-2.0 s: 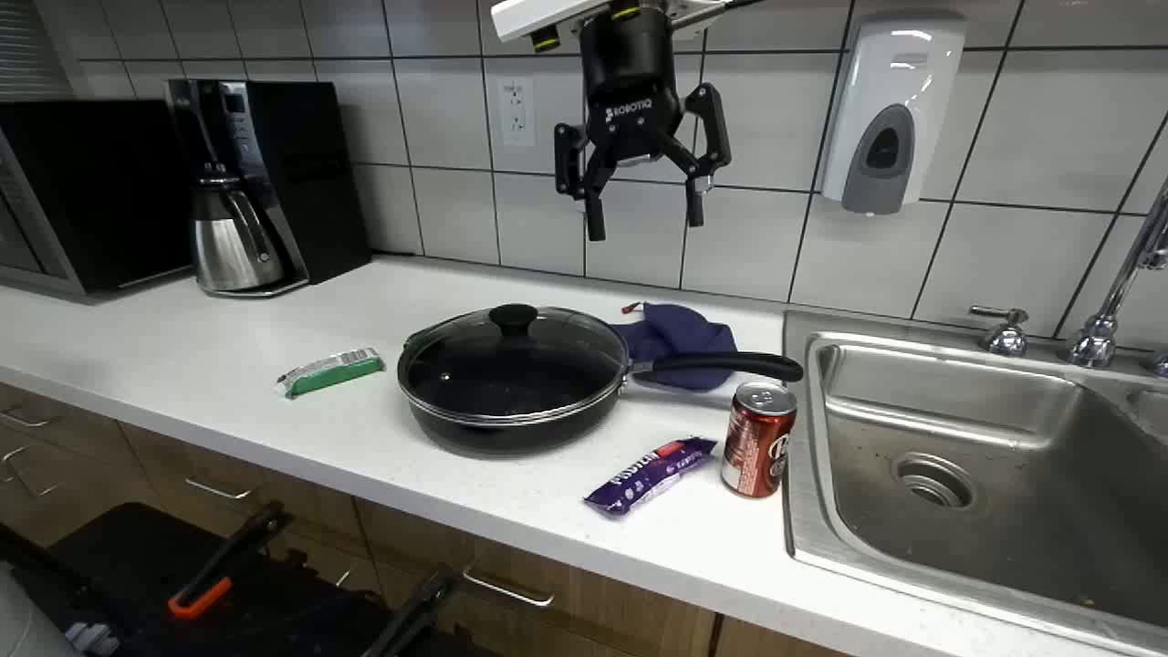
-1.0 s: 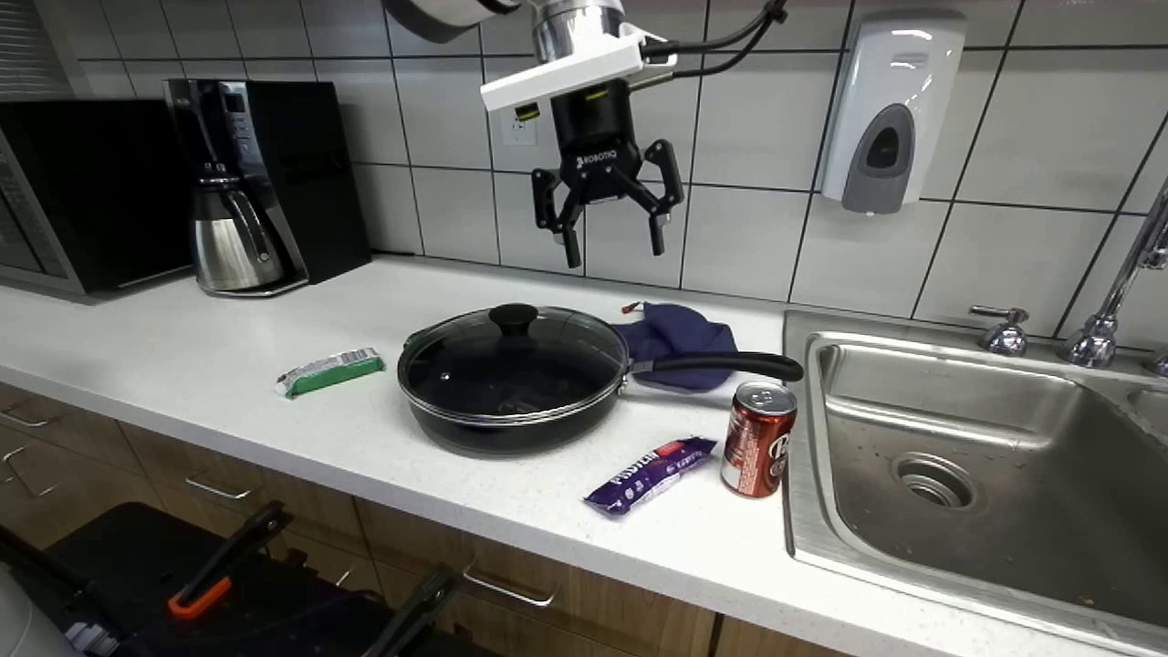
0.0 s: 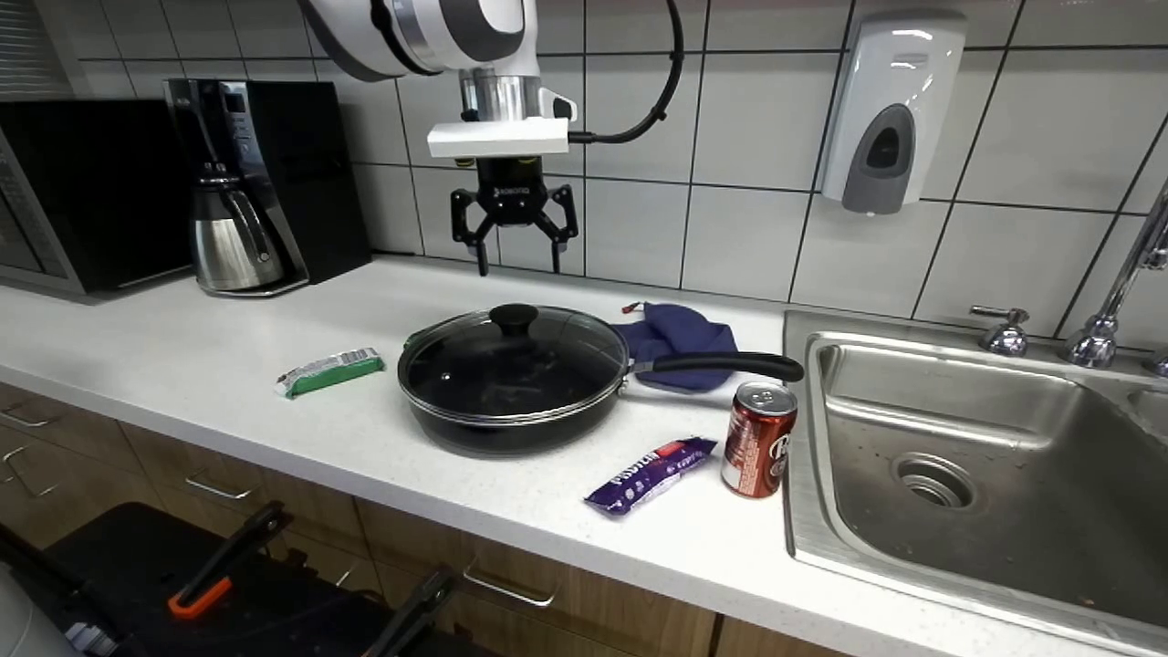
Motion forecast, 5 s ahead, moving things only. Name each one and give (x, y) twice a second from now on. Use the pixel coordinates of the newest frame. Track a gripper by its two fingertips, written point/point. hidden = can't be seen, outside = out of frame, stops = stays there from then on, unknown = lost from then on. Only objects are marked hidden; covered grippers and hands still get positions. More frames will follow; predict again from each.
glass lid with black knob: (513, 361) (513, 361) (513, 361) (513, 361) (513, 361) (513, 361) (513, 361) (509, 361) (512, 352) (493, 329) (471, 304)
gripper: (555, 271)/(489, 276) (551, 296)/(482, 298) (549, 319)/(478, 320) (558, 328)/(486, 328) (557, 329)/(485, 328) (556, 326)/(485, 326) (544, 325)/(484, 326) (538, 327)/(490, 328) (539, 319)/(492, 321) (530, 286)/(484, 290) (508, 264)/(464, 269)

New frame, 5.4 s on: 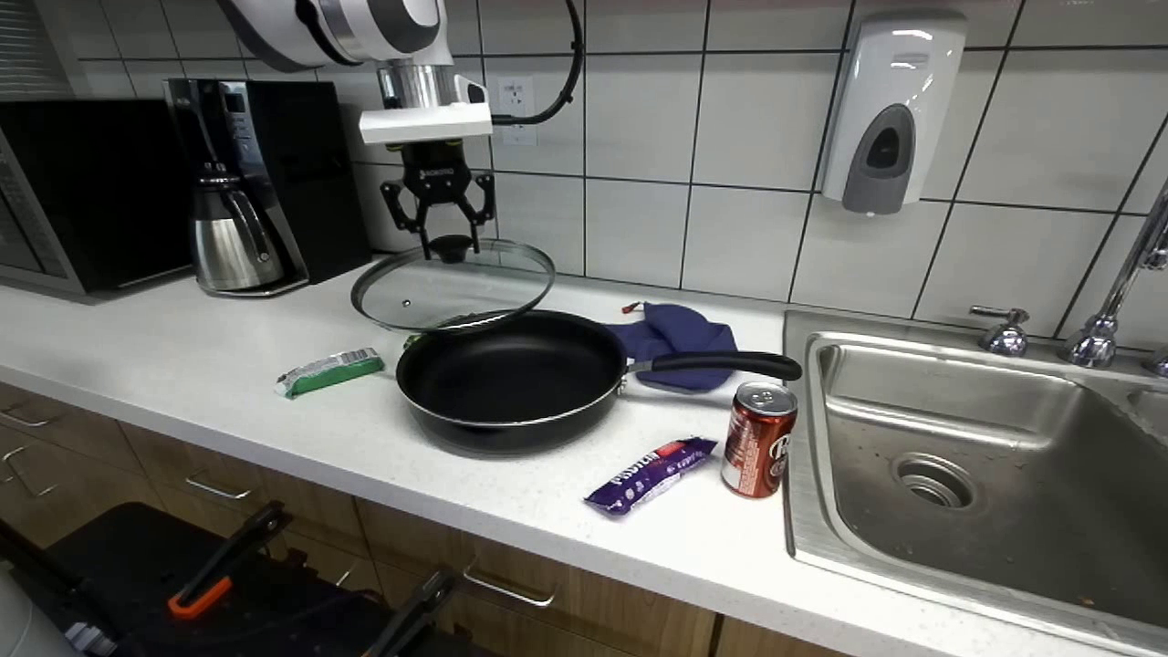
glass lid with black knob: (453, 285) (422, 289) (391, 293) (364, 297) (349, 306) (344, 311) stops
gripper: (475, 252)/(432, 258) (437, 258)/(397, 263) (406, 261)/(367, 266) (387, 271)/(350, 277) (369, 280)/(334, 287) (358, 282)/(323, 291) (362, 278)/(321, 288) (370, 257)/(320, 269) (388, 257)/(337, 268) stops

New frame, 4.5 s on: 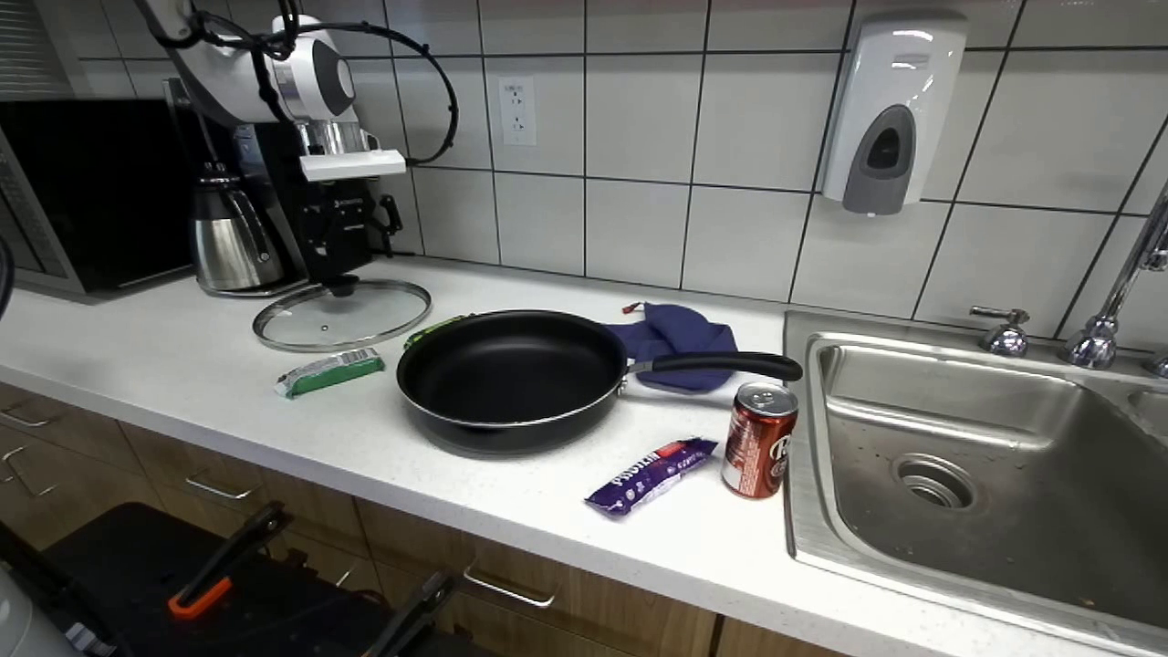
gripper: (388, 257)/(337, 268) (398, 256)/(346, 266) (405, 254)/(351, 262) (425, 262)/(373, 264) (426, 286)/(373, 282) (440, 308)/(389, 302) (459, 316)/(409, 308) (465, 318)/(416, 308) (462, 319)/(414, 310) (460, 328)/(412, 319) (460, 333)/(416, 325)

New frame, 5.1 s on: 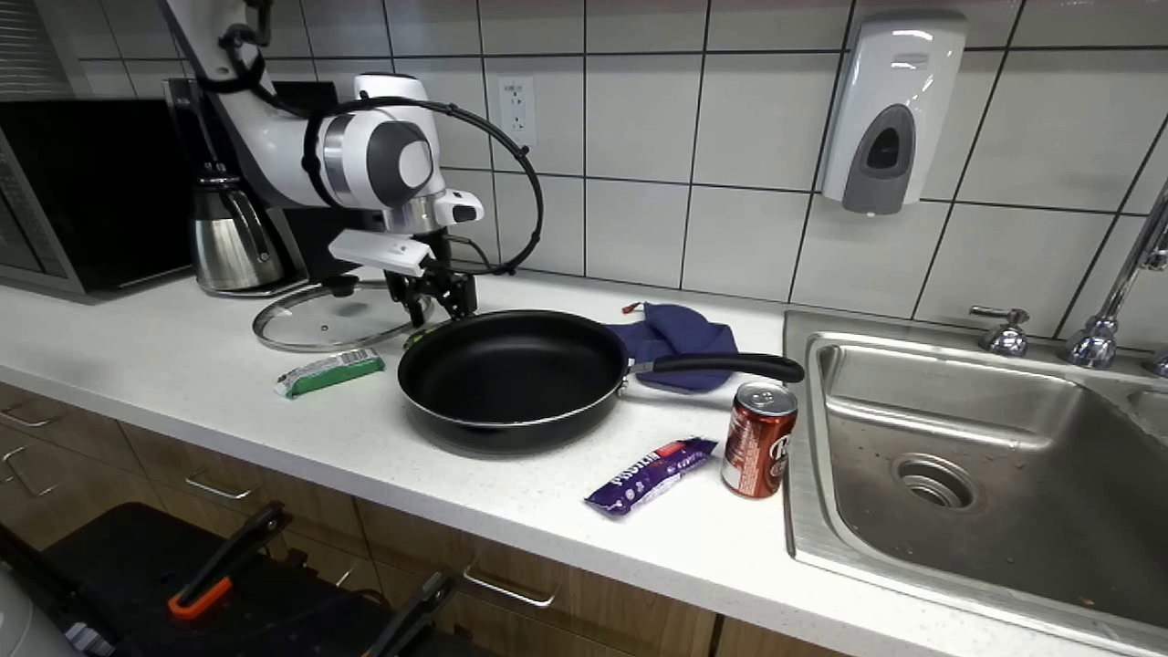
green and yellow snack bar: (436, 334) hidden hidden hidden (447, 292) (468, 326) (475, 362) (478, 376) stops
gripper: (459, 334)/(419, 326) (457, 337)/(439, 333) (454, 323)/(436, 322) (447, 288)/(428, 287) (458, 293)/(439, 292) (481, 326)/(462, 323) (495, 348)/(475, 344) (497, 332)/(451, 324) (443, 312)/(392, 304) (425, 308)/(374, 300) (425, 308)/(374, 300)

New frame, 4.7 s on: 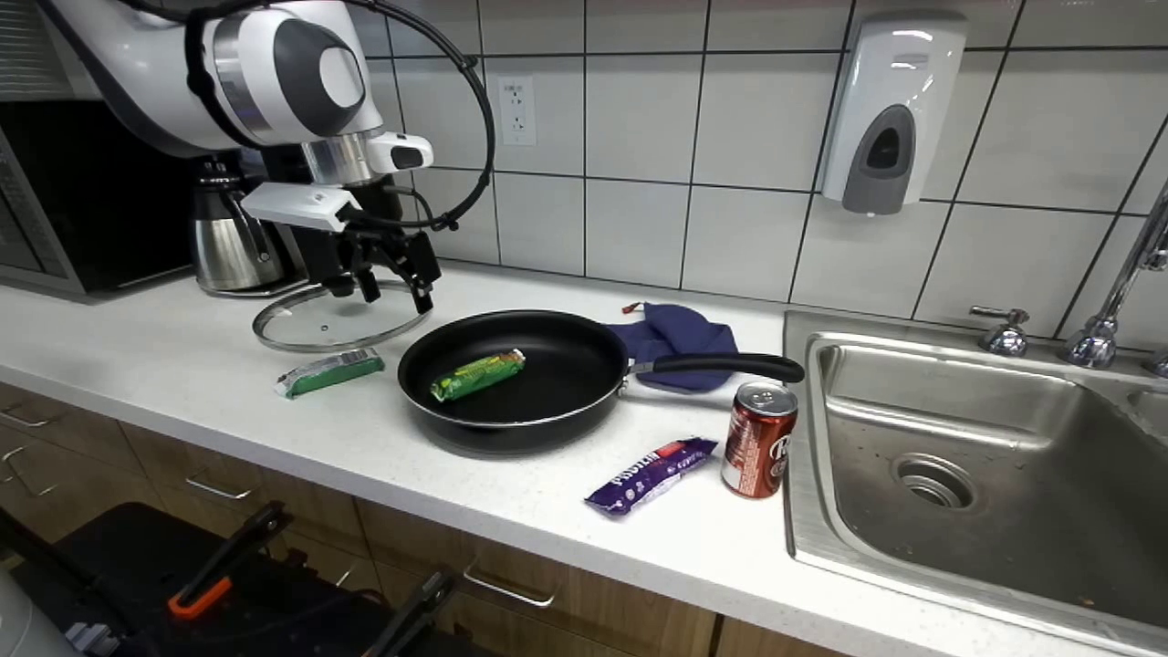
gripper: (425, 308)/(374, 300) (425, 308)/(374, 300) (423, 311)/(372, 302) (380, 311)/(336, 293) (342, 338)/(303, 313) (350, 346)/(311, 321) (349, 359)/(312, 332) (360, 373)/(324, 347) (362, 377)/(335, 360) (356, 379)/(341, 369) (361, 355)/(345, 345)

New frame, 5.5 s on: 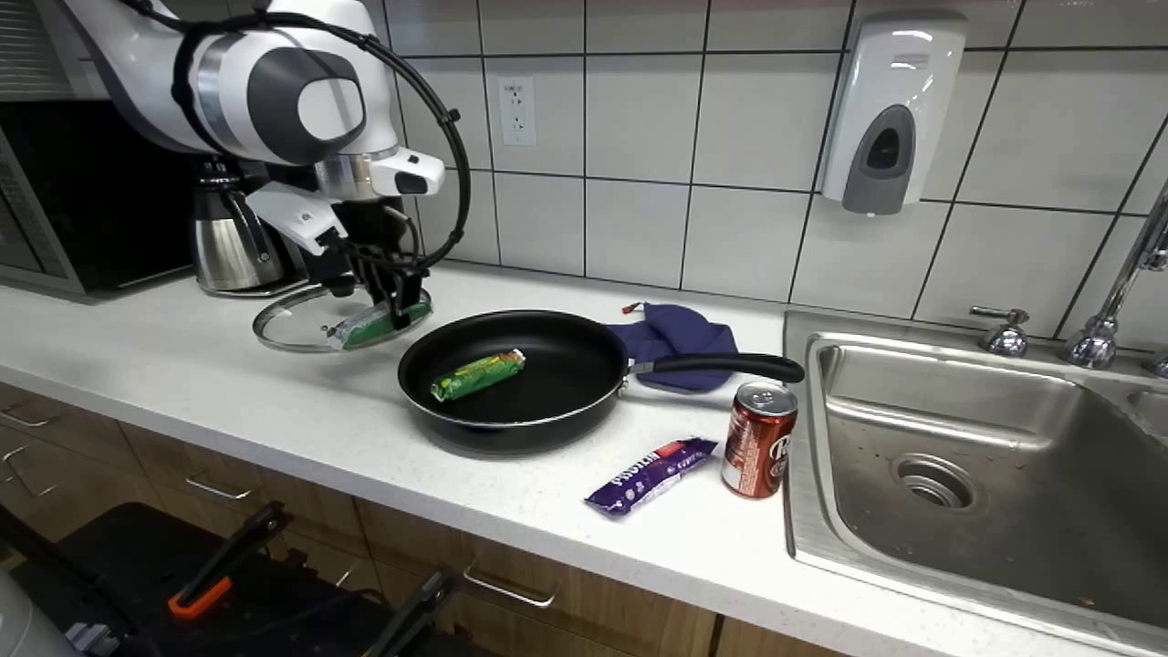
green and white snack bar: (380, 321) (439, 336) (493, 351) (506, 365) (508, 362) (510, 360) (517, 375) (522, 385) stops
gripper: (403, 325)/(386, 316) (471, 324)/(451, 315) (524, 352)/(498, 342) (532, 370)/(507, 360) (541, 364)/(517, 354) (534, 363)/(512, 353) (542, 364)/(506, 350) (554, 334)/(493, 314) (560, 336)/(491, 318) (601, 364)/(529, 337) (604, 366)/(531, 338)

